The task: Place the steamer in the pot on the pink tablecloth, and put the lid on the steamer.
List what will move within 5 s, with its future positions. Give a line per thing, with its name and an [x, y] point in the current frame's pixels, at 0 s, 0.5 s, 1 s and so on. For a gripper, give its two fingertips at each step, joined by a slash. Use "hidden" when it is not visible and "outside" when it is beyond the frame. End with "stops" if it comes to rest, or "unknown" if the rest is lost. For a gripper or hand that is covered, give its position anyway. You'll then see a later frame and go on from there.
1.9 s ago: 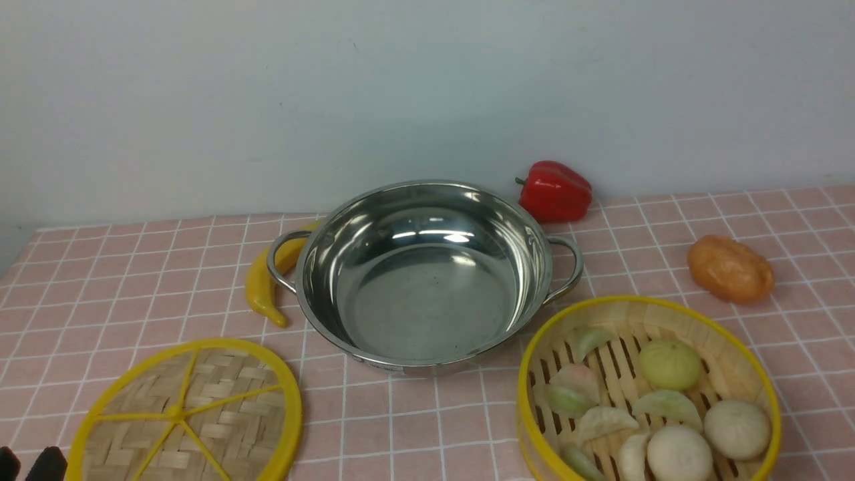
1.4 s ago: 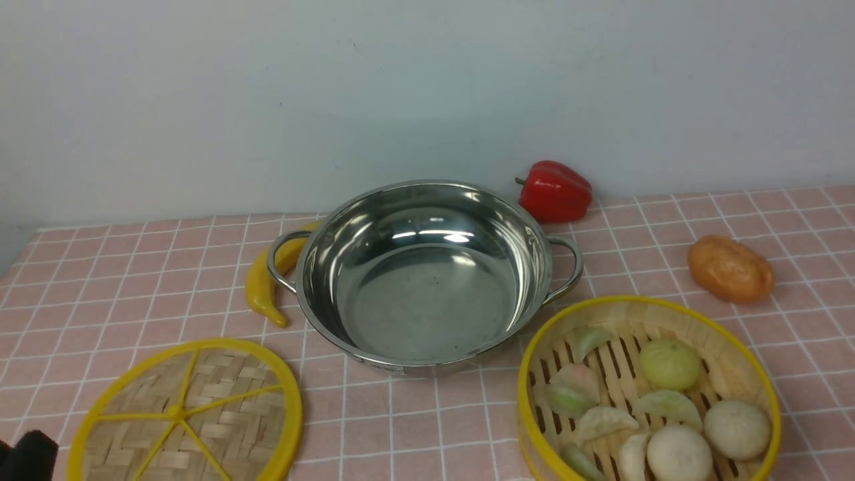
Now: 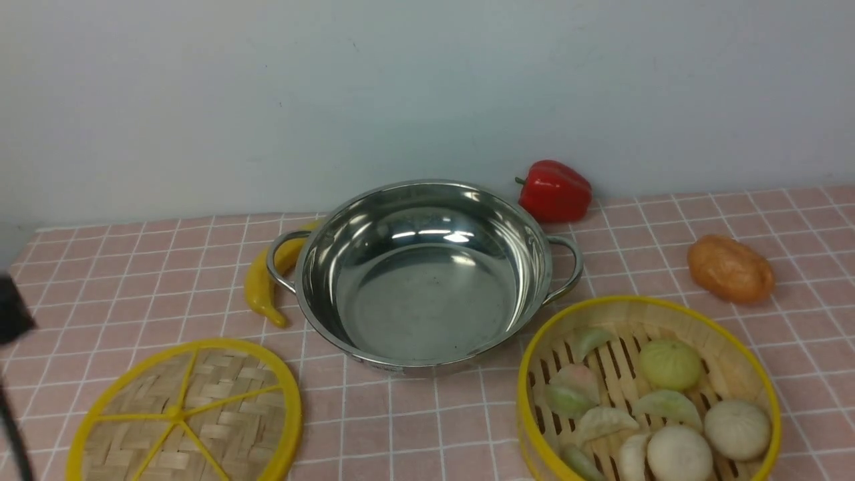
bamboo steamer with buns and dumplings: [649, 406] [649, 406] [649, 406] [649, 365] [599, 269] [406, 224] [420, 254] [426, 266] stops
robot's left gripper: outside/[2, 282] [100, 462]/[135, 456] [136, 461]/[168, 456] [138, 455]/[170, 451] [138, 455]/[170, 451] [138, 454]/[170, 451] [138, 454]/[170, 450] [140, 437]/[171, 434] [143, 409]/[173, 407] [167, 418]/[195, 415] [175, 422]/[190, 421]
robot's right gripper: outside [783, 324]/[811, 323] [739, 364]/[764, 359] [761, 383]/[767, 382] [705, 206]/[711, 204] [491, 180]/[496, 179] [509, 220]/[513, 219] [496, 228]/[511, 224] [485, 164]/[531, 152] outside outside

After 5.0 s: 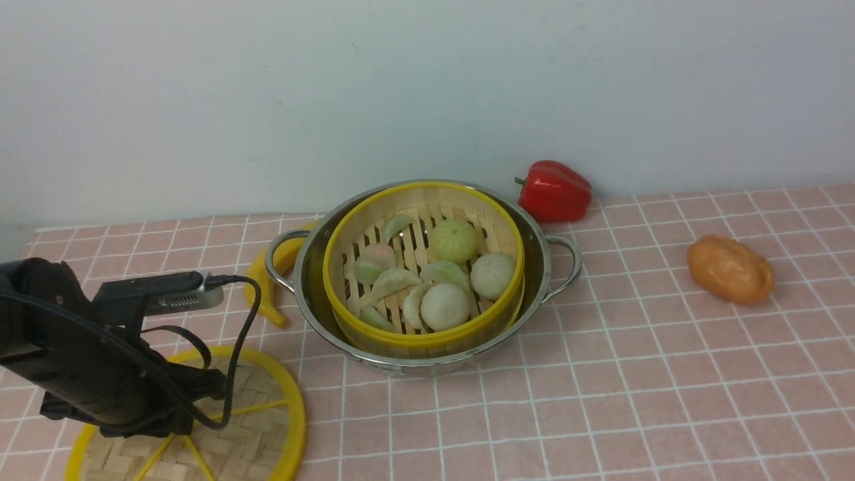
yellow-rimmed woven lid: [186, 436] [164, 287] [412, 244] [423, 255] stops
robot's left gripper: [175, 422]/[190, 421] [142, 259]/[159, 260] [397, 214]/[410, 218] [418, 227]/[431, 232] [411, 230]/[423, 234] [397, 211]/[430, 223] [279, 23]/[358, 48] [147, 207]/[147, 208] [92, 308]/[96, 310] outside outside

